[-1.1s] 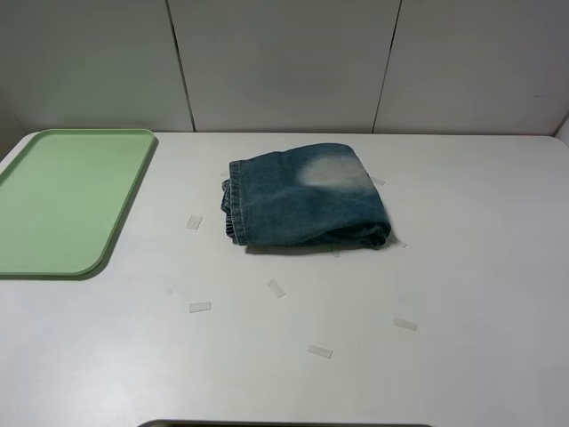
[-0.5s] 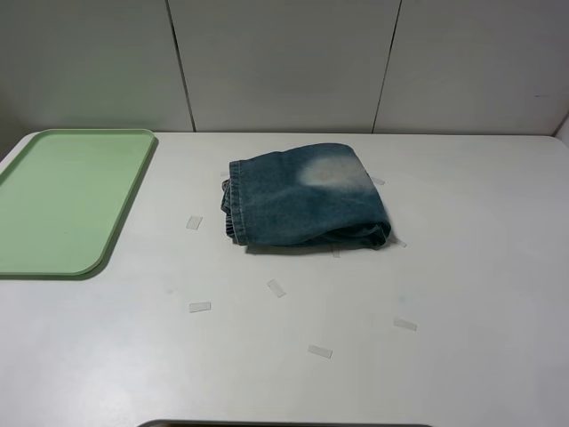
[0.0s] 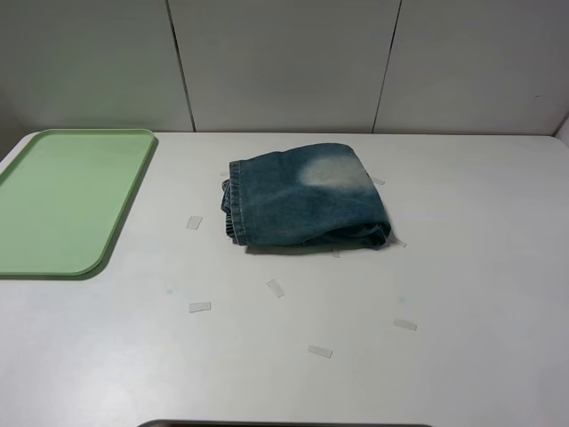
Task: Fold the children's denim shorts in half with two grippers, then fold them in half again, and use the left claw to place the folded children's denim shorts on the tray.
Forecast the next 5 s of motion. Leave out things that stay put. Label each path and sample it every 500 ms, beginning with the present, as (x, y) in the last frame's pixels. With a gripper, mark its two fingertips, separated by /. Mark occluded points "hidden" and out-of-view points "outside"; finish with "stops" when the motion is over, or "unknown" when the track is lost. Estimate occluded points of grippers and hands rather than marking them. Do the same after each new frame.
folded denim shorts: (305, 197) (305, 197) (305, 197) (305, 197) (305, 197) (305, 197) (305, 197) (325, 197) (304, 195) (245, 203) (177, 197)
left gripper: outside outside (179, 180)/(140, 214) (186, 177)/(145, 208) (208, 179)/(166, 207) (236, 188)/(196, 211) (273, 184)/(234, 206) (270, 199)/(262, 205) (255, 181)/(249, 188) (197, 181)/(193, 187) (135, 178)/(131, 183)

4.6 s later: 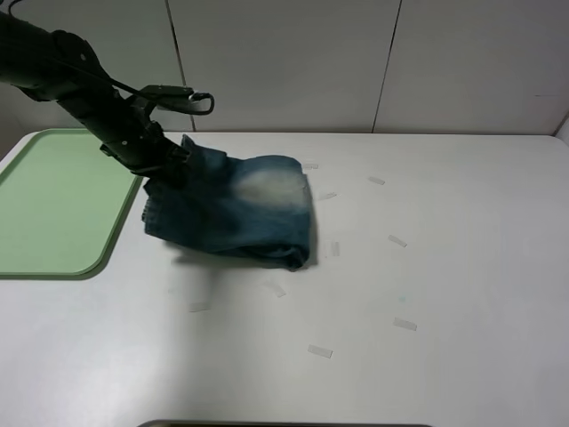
folded denim shorts: (231, 205) (164, 195) (104, 185) (72, 177) (56, 182) (51, 187) stops
left gripper: (183, 182)/(179, 188) (124, 177)/(120, 182) (69, 170)/(65, 175) (35, 161)/(31, 167) (18, 167)/(16, 173) (28, 167)/(5, 179) (42, 158)/(0, 172) (45, 149)/(0, 160) outside outside outside

